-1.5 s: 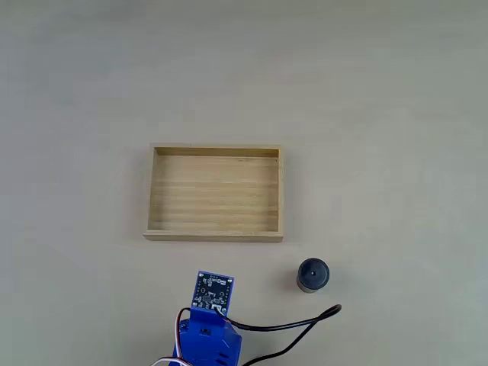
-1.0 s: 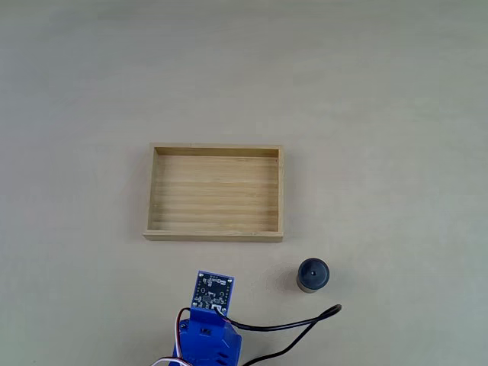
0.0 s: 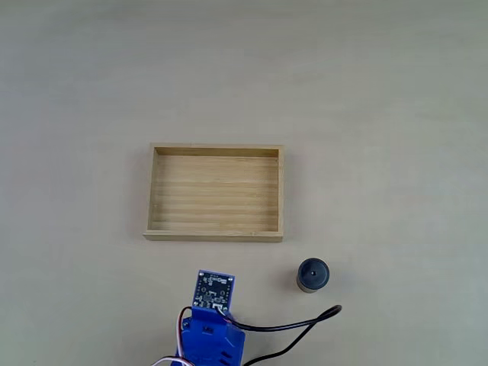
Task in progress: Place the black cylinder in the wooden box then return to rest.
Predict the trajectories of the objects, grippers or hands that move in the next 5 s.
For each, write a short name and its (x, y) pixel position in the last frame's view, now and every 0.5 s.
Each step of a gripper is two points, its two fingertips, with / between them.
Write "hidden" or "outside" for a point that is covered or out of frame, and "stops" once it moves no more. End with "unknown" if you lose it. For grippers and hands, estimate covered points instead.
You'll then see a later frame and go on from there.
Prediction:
blue robot gripper: (215, 293)/(220, 294) (245, 293)/(254, 297) (275, 293)/(287, 301) (270, 284)/(308, 306) (277, 271)/(317, 296) (286, 267)/(324, 292) (289, 262)/(328, 288) (292, 257)/(332, 283) (295, 254)/(335, 280) (294, 255)/(334, 281) (301, 260)/(330, 280)

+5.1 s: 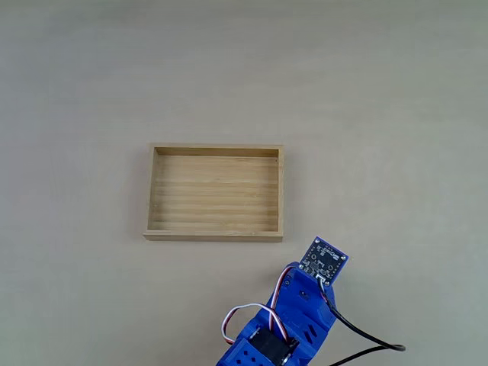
blue robot gripper: (302, 261)/(329, 280) (303, 252)/(331, 270) (303, 243)/(332, 260) (287, 225)/(317, 238) (246, 192)/(277, 199) (224, 185)/(255, 189) (209, 187)/(240, 188) (202, 185)/(233, 185) (204, 184)/(235, 182) (205, 183)/(235, 182) (206, 181)/(240, 180)

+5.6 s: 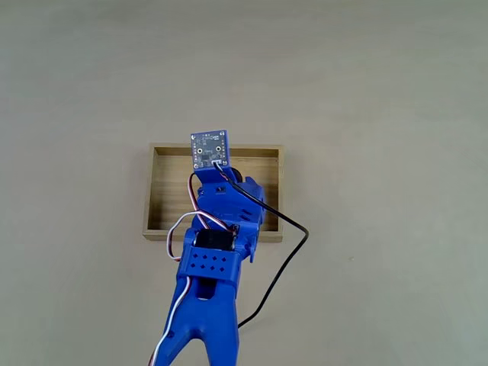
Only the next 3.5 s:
blue robot gripper: (207, 180)/(248, 178) (207, 160)/(247, 161) (197, 201)/(233, 204) (212, 244)/(229, 247) (217, 270)/(224, 271) (214, 286)/(219, 287) (210, 292)/(215, 293) (209, 294)/(214, 295)

